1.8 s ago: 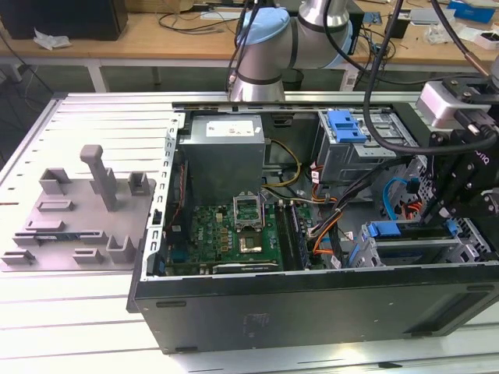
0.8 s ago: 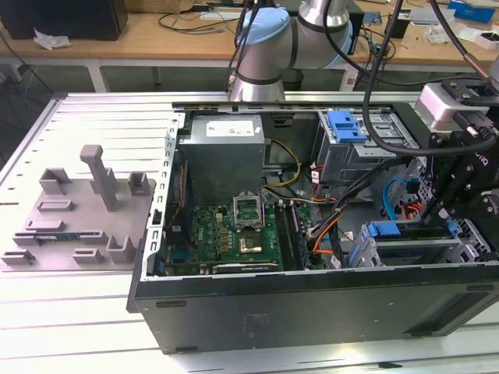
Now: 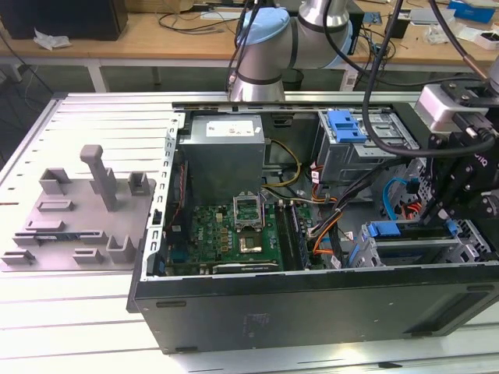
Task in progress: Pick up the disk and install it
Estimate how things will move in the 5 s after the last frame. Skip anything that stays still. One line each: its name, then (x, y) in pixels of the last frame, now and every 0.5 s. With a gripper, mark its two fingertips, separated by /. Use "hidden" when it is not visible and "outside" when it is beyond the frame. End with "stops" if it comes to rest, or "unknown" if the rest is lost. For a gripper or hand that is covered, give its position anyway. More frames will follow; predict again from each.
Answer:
gripper: (429, 220)/(432, 224) (429, 220)/(432, 224) (429, 220)/(432, 224) (429, 220)/(431, 224) (429, 220)/(431, 224) (429, 220)/(431, 224) (429, 209)/(438, 225) (432, 199)/(444, 220) (430, 192)/(443, 211) (426, 179)/(439, 197) (429, 178)/(443, 195)

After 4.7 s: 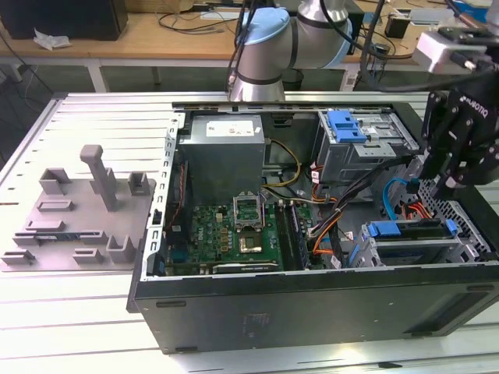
gripper: (428, 177)/(441, 195) (429, 178)/(443, 195) (429, 178)/(443, 195) (429, 178)/(443, 195) (429, 178)/(443, 195) (428, 176)/(443, 192) (427, 178)/(442, 193) (412, 175)/(426, 189) (407, 176)/(421, 190) (406, 178)/(420, 192) (408, 181)/(417, 192)

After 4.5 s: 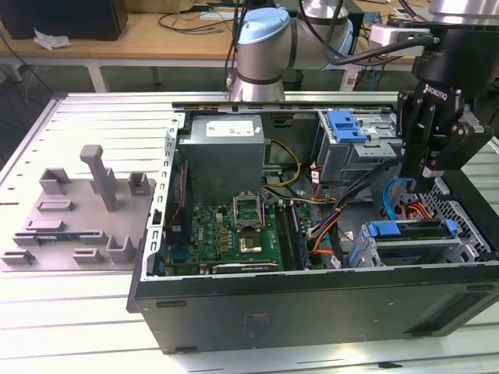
gripper: (406, 178)/(420, 192) (408, 181)/(417, 192) (409, 185)/(416, 193) (408, 187)/(414, 195) (408, 188)/(411, 191) (408, 187)/(410, 190) (408, 189)/(411, 192) (410, 192)/(413, 195) (413, 195)/(415, 198) (416, 199)/(418, 202) (418, 201)/(419, 204)

